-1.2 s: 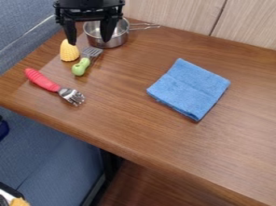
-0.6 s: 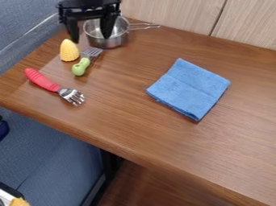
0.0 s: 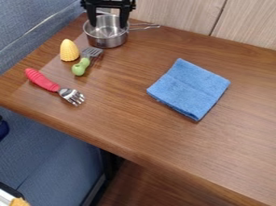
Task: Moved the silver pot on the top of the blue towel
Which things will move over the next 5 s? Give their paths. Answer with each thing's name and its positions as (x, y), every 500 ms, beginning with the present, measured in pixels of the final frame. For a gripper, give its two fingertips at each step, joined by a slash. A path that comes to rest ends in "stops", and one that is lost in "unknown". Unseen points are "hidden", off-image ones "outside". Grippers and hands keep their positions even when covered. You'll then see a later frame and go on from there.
silver pot: (107, 31) (106, 32) (102, 34) (98, 36) (97, 36) (99, 24) (107, 15) (146, 40) (178, 62) (183, 79) (185, 83)
green-handled spatula: (86, 61) (86, 62) (86, 64) (86, 67) stops
black robot gripper: (94, 27)/(122, 28) (102, 28)/(127, 32) (107, 34)/(124, 37) (112, 40)/(120, 43) (113, 42)/(119, 44) (115, 26)/(122, 28) (125, 15)/(132, 18) (166, 45)/(173, 48) (198, 72)/(206, 76) (202, 91)/(209, 95) (195, 90)/(214, 101)

